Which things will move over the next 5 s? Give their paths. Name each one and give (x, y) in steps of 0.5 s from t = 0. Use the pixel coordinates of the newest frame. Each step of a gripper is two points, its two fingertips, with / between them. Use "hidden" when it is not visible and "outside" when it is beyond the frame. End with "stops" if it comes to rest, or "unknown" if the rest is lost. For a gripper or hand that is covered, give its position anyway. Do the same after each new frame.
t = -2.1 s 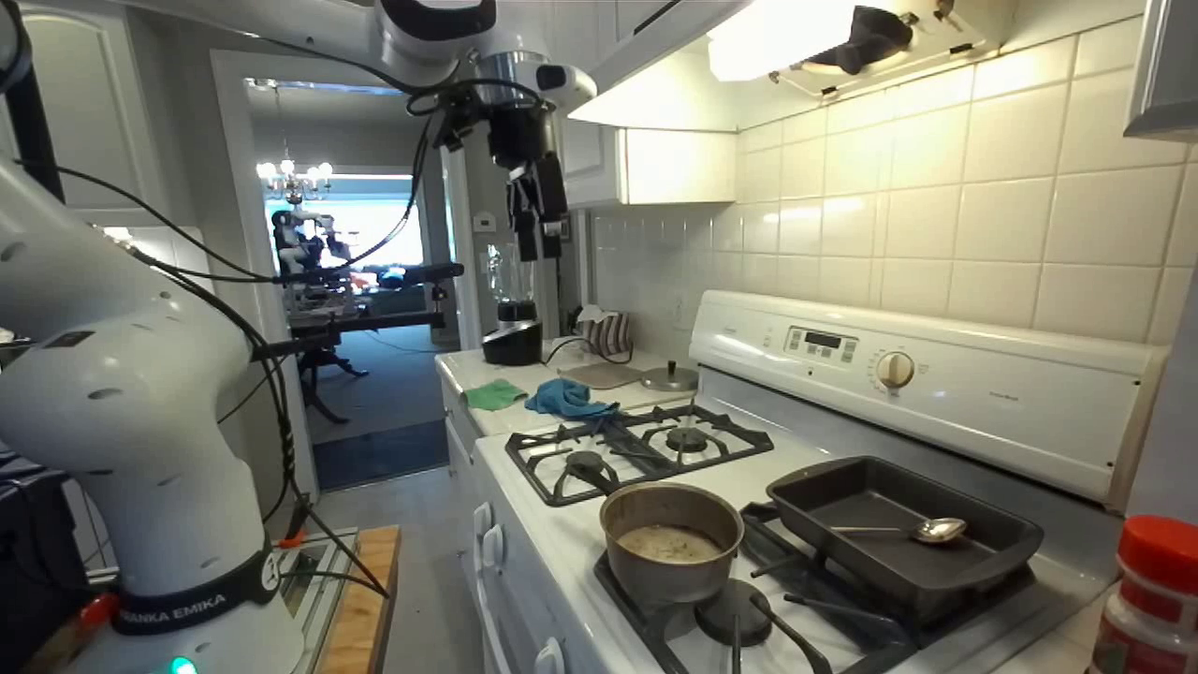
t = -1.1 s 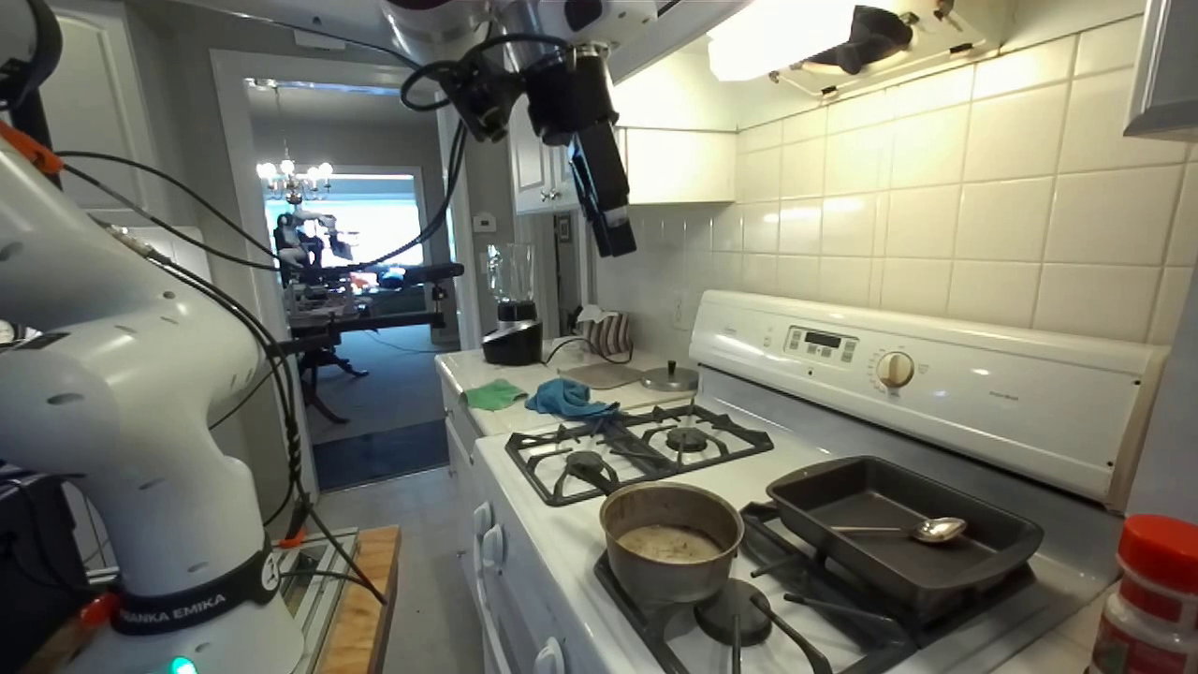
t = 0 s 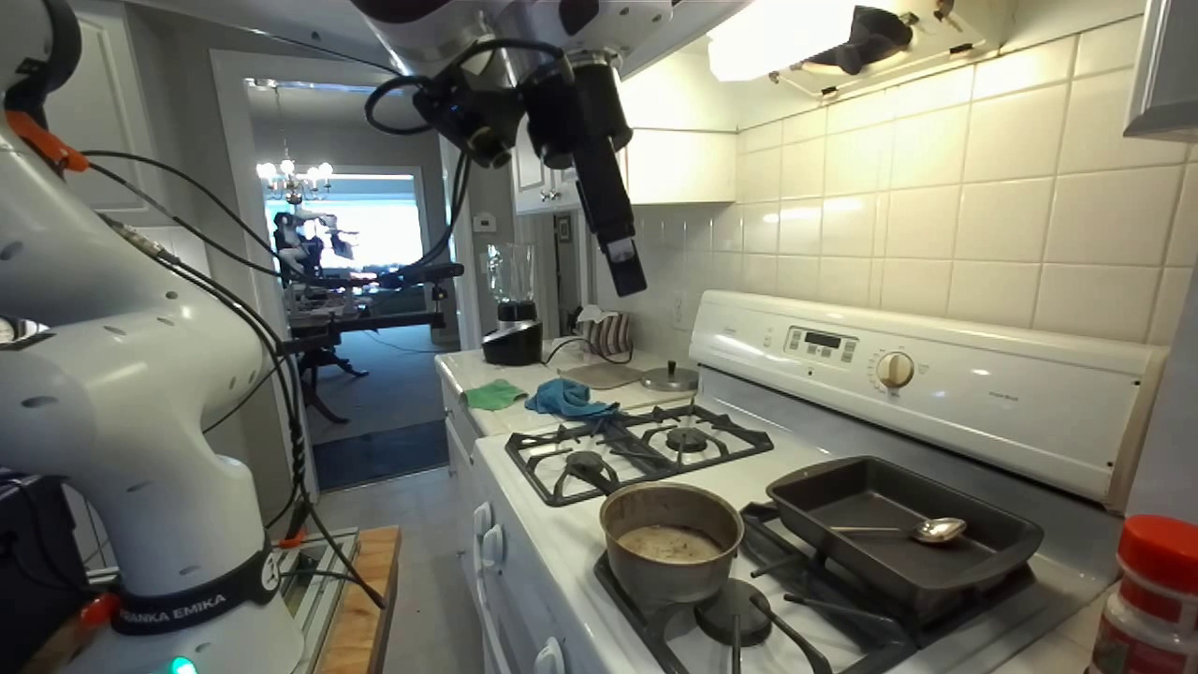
gripper: (635, 291)/(633, 290) (648, 317)/(654, 308) (767, 376)/(759, 349) (911, 441)/(870, 397) (1030, 556)/(950, 487) (1056, 567)/(968, 495) (1151, 620)/(1039, 517) outside/(1105, 513) outside/(1099, 494) outside/(1133, 526) outside/(1156, 542)

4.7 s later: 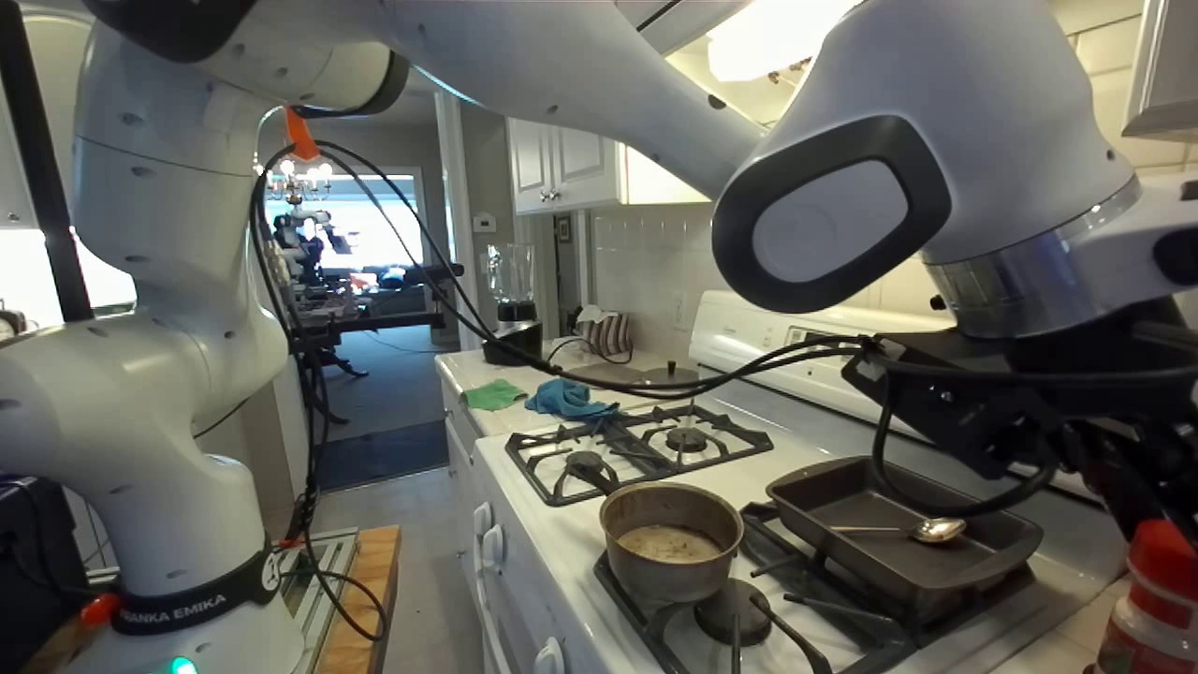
red-capped spice bottle: (1157, 622) (1106, 618) (1055, 614) (1012, 646) hidden hidden hidden hidden hidden hidden hidden
gripper: outside/(1157, 544) outside/(1154, 528) (1152, 557)/(1077, 513) (1066, 626)/(1000, 575) outside/(979, 645) outside outside outside outside/(1089, 649) outside/(1065, 621) outside/(1053, 621)

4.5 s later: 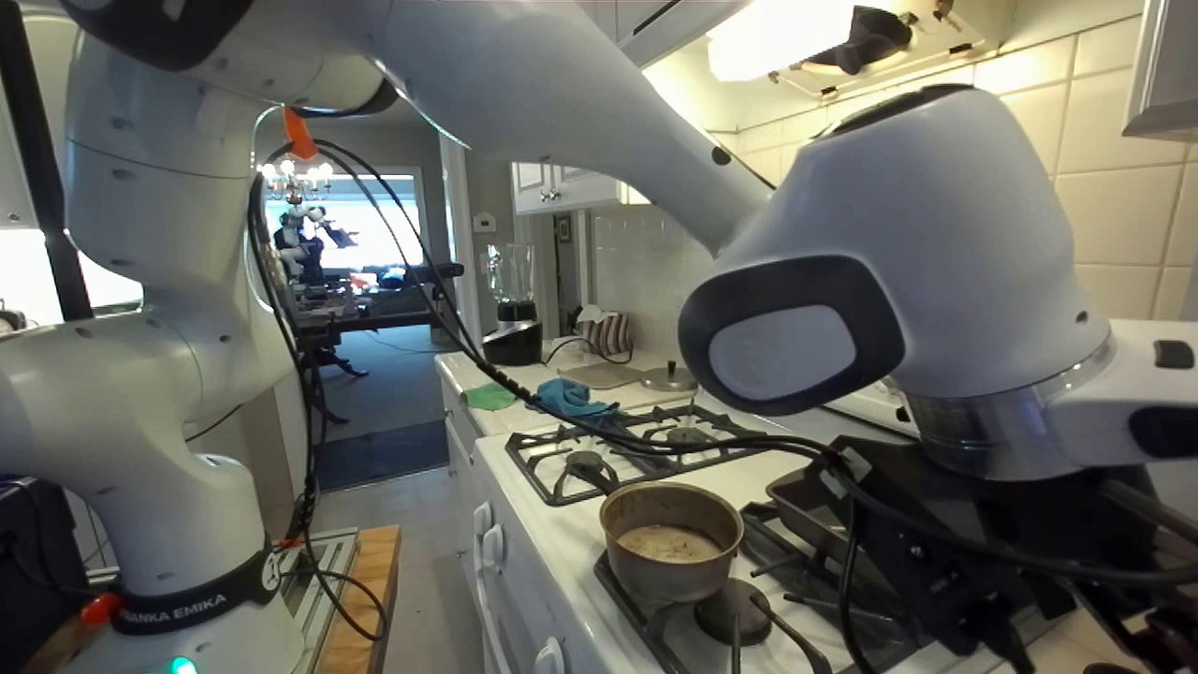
black-capped spice jar with white label: hidden hidden hidden hidden hidden (1185, 608) (1139, 608) (1081, 608) (1036, 612) (1025, 623) (1021, 629)
gripper: outside/(1063, 620) outside/(1052, 621) outside/(1055, 630) outside/(1086, 669) outside/(1120, 656) outside/(1167, 548) outside/(1122, 506) (1137, 550)/(1049, 506) (1084, 562)/(1006, 515) (1083, 582)/(1005, 530) (1072, 585)/(999, 531)

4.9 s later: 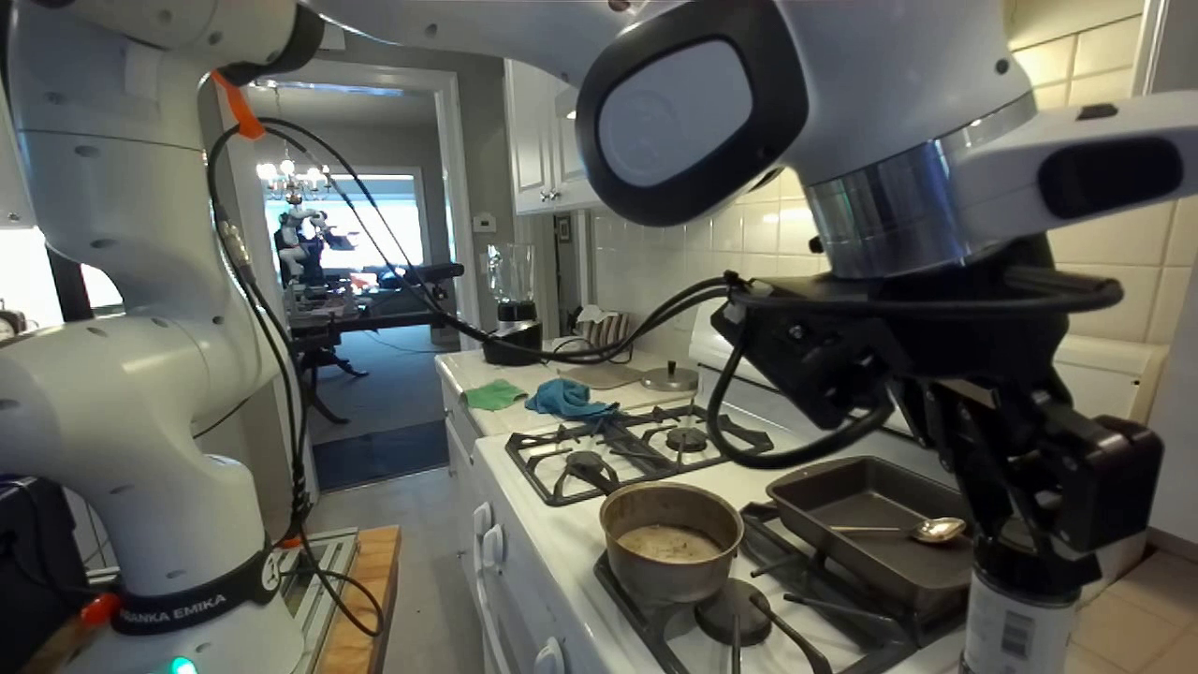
black-capped spice jar with white label: (1020, 627) (1023, 635) (1025, 644) (1028, 648) (1035, 654) (1043, 655) (1042, 655) (1037, 652) (1022, 642) hidden hidden
gripper: (1072, 583)/(999, 529) (1082, 598)/(1007, 539) (1078, 606)/(1006, 545) (1078, 611)/(1007, 549) (1086, 620)/(1012, 556) (1099, 622)/(1023, 558) (1099, 622)/(1023, 557) (1095, 624)/(1020, 560) (1127, 637)/(1001, 533) (1147, 635)/(997, 516) (1154, 632)/(1007, 512)

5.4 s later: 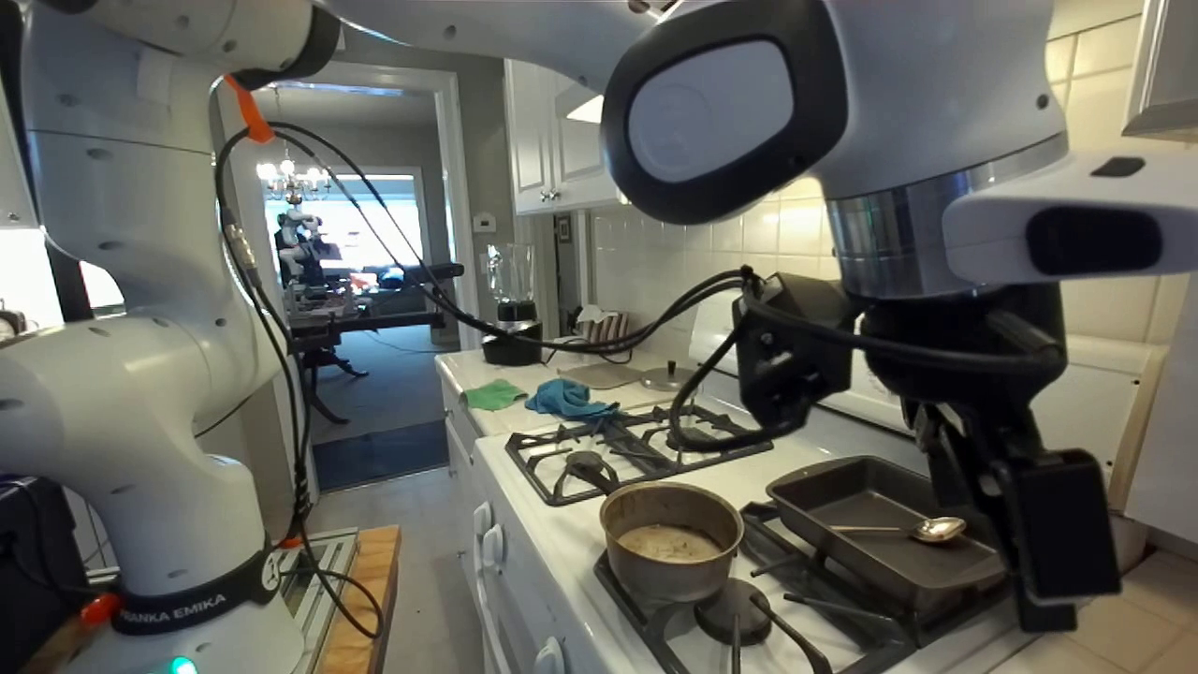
gripper: (1043, 628)/(961, 513) (874, 617)/(874, 531) (830, 652)/(839, 571) (823, 662)/(833, 580) outside/(825, 619) outside/(819, 640) outside/(817, 665) outside outside outside outside

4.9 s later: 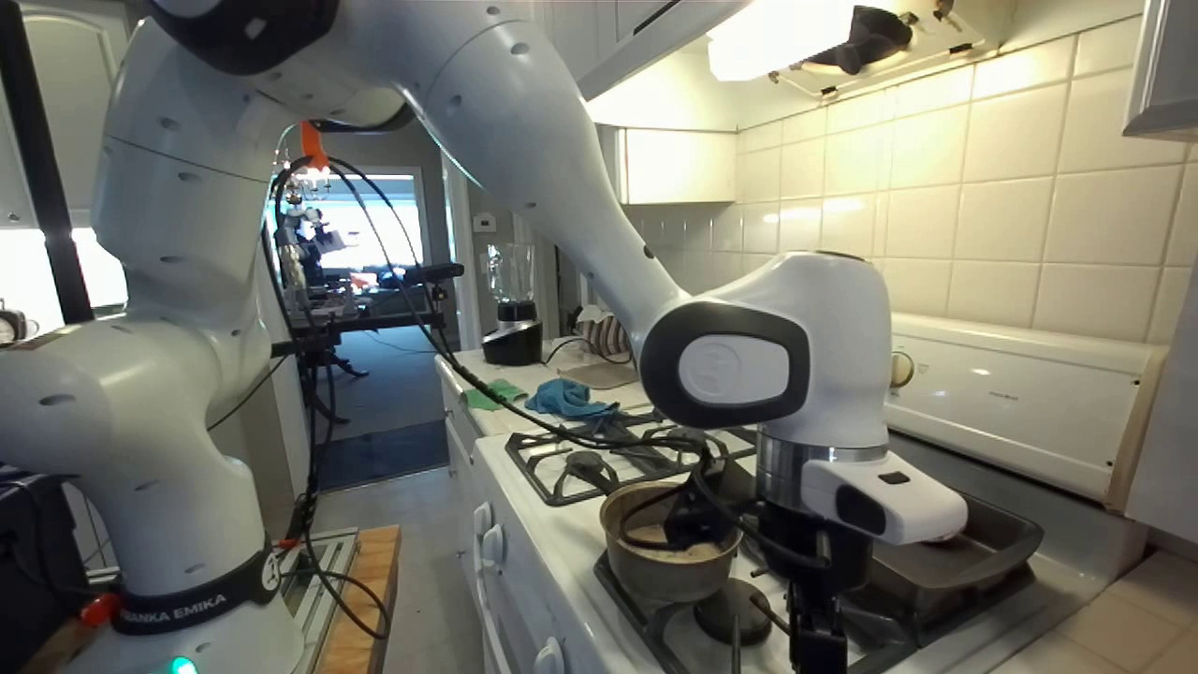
black-capped spice jar with white label: hidden hidden hidden hidden (893, 661) (877, 633) (859, 587) (854, 567) stops
gripper: outside outside outside outside outside/(804, 672) (797, 664)/(788, 613) (774, 606)/(771, 555) (759, 570)/(760, 518) (764, 574)/(765, 521) (757, 574)/(760, 520) (758, 564)/(764, 507)

